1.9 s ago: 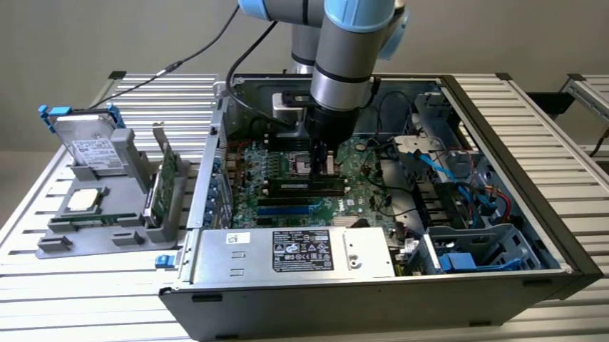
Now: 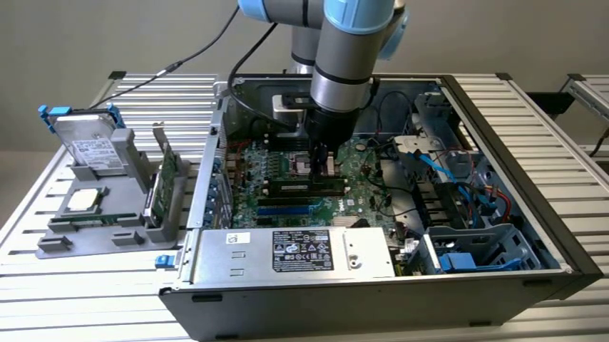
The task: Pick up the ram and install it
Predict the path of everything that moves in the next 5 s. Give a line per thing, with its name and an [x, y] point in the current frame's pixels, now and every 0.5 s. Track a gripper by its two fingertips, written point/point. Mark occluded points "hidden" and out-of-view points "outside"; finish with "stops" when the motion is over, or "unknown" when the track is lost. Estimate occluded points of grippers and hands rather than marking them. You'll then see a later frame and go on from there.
gripper: [313, 185]/[314, 187] [313, 185]/[314, 188] [312, 180]/[315, 191] [312, 174]/[316, 189] [313, 169]/[316, 184] [313, 173]/[315, 181] [314, 176]/[314, 176] [320, 176]/[320, 176] [327, 176]/[327, 176] stops

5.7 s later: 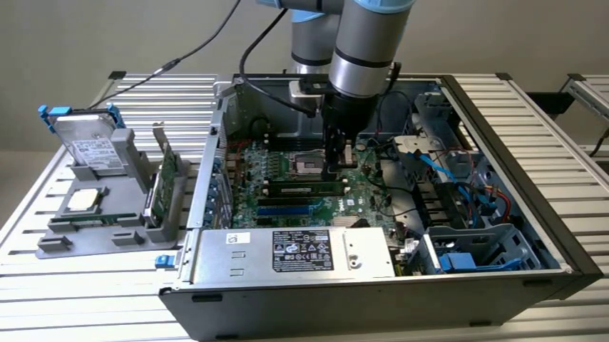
gripper: [328, 177]/[328, 177] [327, 181]/[327, 181] [327, 183]/[327, 183] [327, 185]/[327, 185] [327, 181]/[327, 181] [326, 178]/[326, 178] [320, 178]/[320, 178] [314, 178]/[314, 178] [310, 179]/[310, 179] stops

